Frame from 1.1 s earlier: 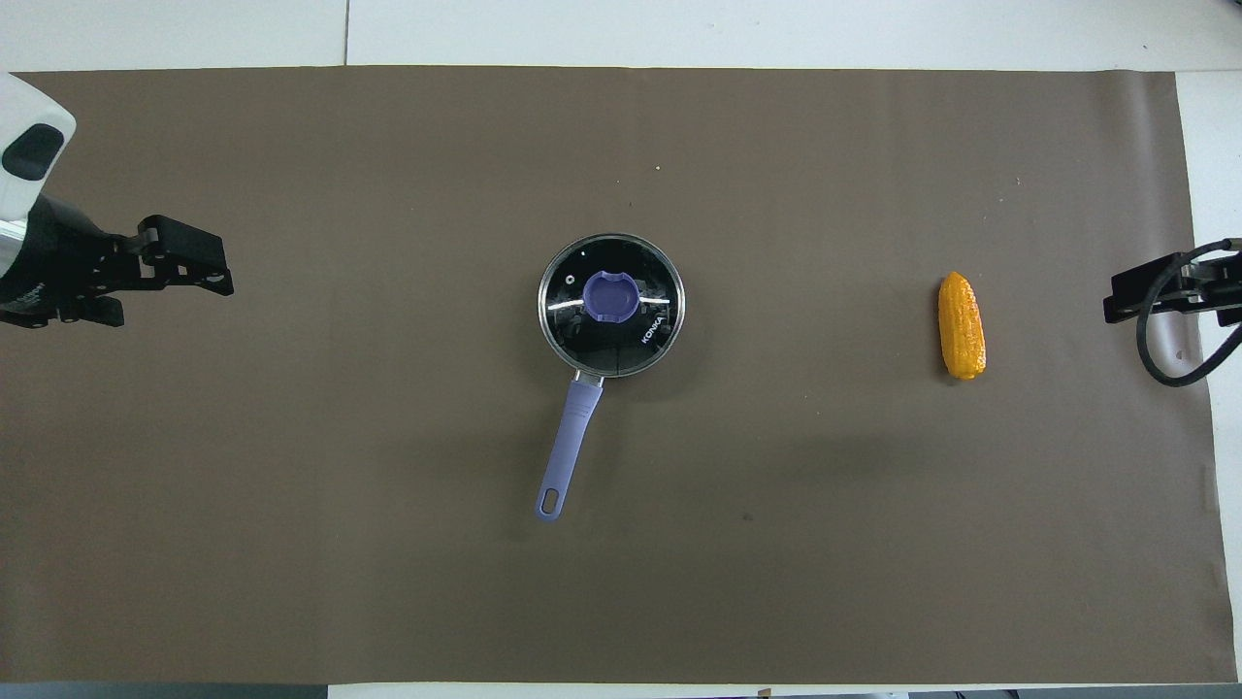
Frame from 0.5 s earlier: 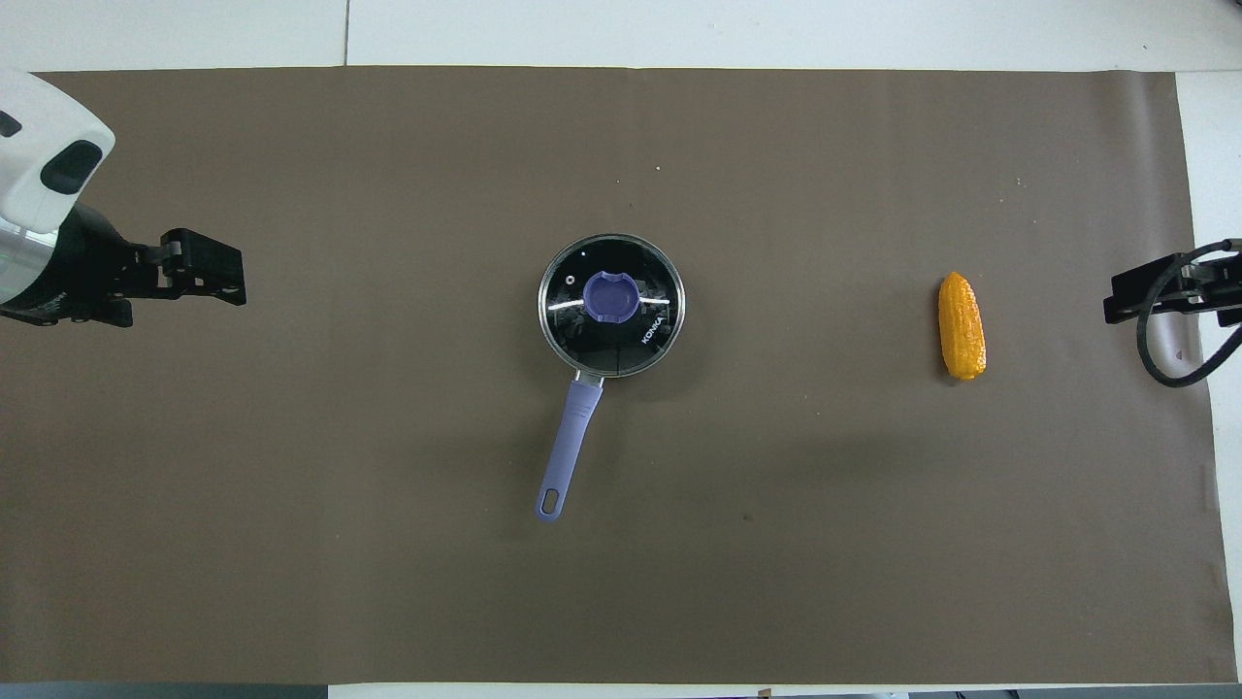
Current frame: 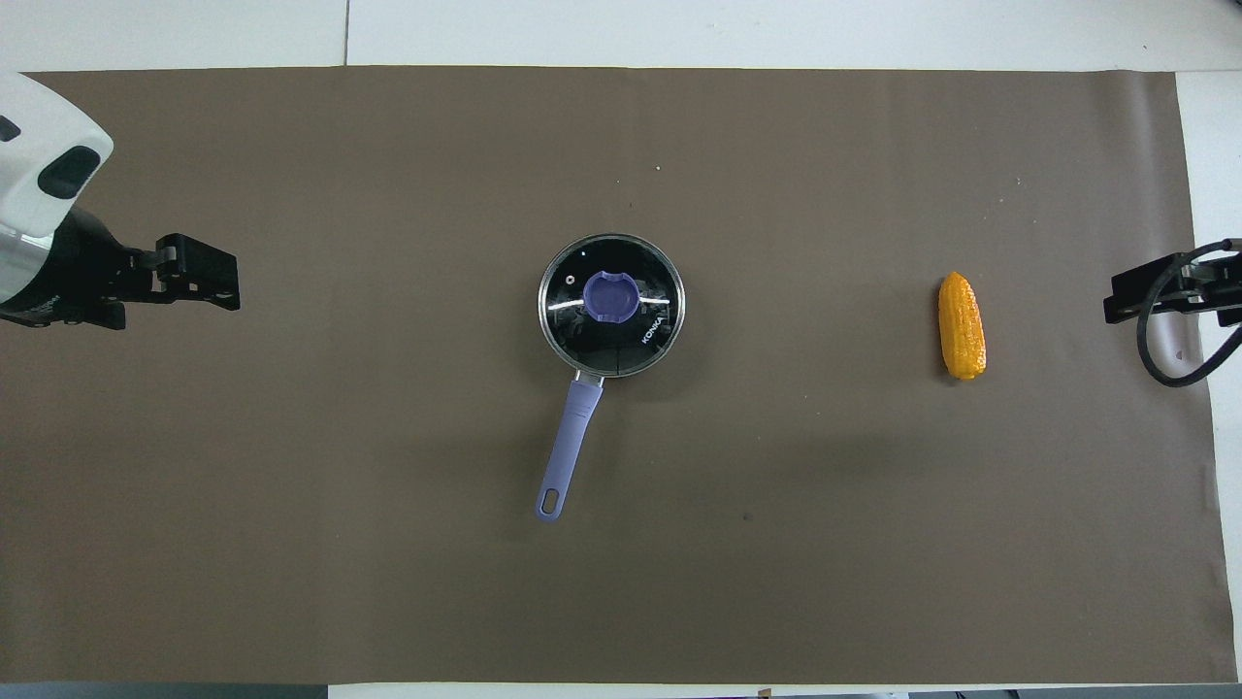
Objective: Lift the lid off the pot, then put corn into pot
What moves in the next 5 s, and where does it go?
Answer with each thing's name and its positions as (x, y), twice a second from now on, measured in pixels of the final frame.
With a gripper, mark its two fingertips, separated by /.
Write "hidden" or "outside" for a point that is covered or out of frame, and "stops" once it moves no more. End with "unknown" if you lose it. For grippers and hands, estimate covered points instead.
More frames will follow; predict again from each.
glass lid with purple knob: (611, 305) (611, 305) (611, 305) (611, 305) (611, 305) (611, 305) (611, 305) (611, 305) (612, 307) (613, 311) (398, 259)
yellow corn cob: (961, 326) (961, 326) (961, 326) (961, 326) (961, 326) (961, 326) (973, 311) (961, 296) (952, 291) (951, 287) (869, 245)
robot's left gripper: (227, 296)/(119, 315) (244, 302)/(134, 312) (426, 314)/(327, 316) (601, 309)/(517, 307) (656, 302)/(578, 295) (647, 298)/(571, 288) (647, 300)/(572, 289) (640, 297)/(573, 286) (635, 297)/(582, 288) (633, 295)/(576, 289) (403, 238)/(340, 235)
robot's right gripper: (1223, 313)/(1115, 311) (1223, 313)/(1115, 311) outside/(1142, 311) (1146, 311)/(1056, 308) (1006, 324)/(934, 327) (993, 340)/(928, 342) (996, 339)/(965, 342) (978, 310)/(946, 314) (973, 309)/(941, 313) (974, 305)/(942, 310) (859, 266)/(826, 265)

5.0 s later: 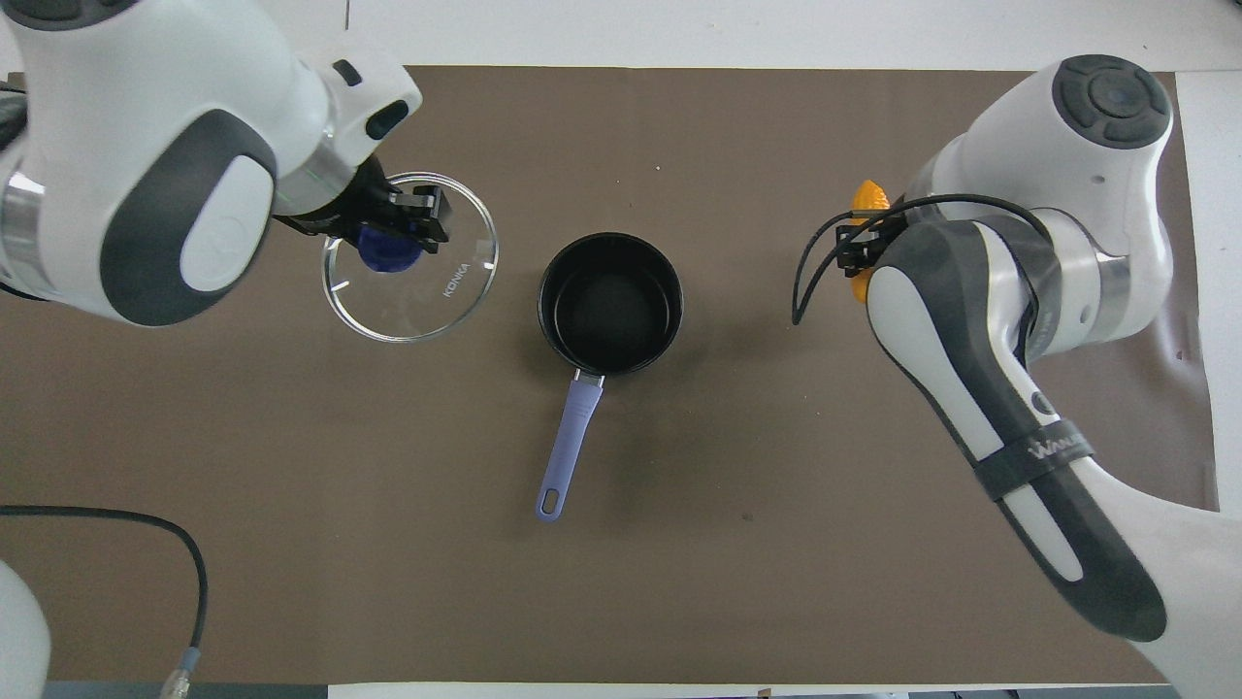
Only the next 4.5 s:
glass lid with purple knob: (409, 256) (243, 304) (232, 340) (231, 375) stops
yellow corn cob: (869, 245) hidden hidden (617, 309) stops
robot's left gripper: (423, 240)/(360, 237) (244, 287)/(189, 285) (236, 343)/(186, 342) (238, 365)/(189, 365) (242, 356)/(172, 356) (223, 276)/(137, 274) (173, 331)/(69, 326) stops
robot's right gripper: (877, 267)/(843, 266) (649, 316)/(617, 315) (638, 337)/(598, 335) (799, 270)/(717, 261) (1052, 286)/(954, 282) (1177, 306)/(1073, 296) outside/(1144, 300) (1195, 288)/(1091, 293) (1193, 284)/(1089, 289) (1216, 286)/(1110, 289)

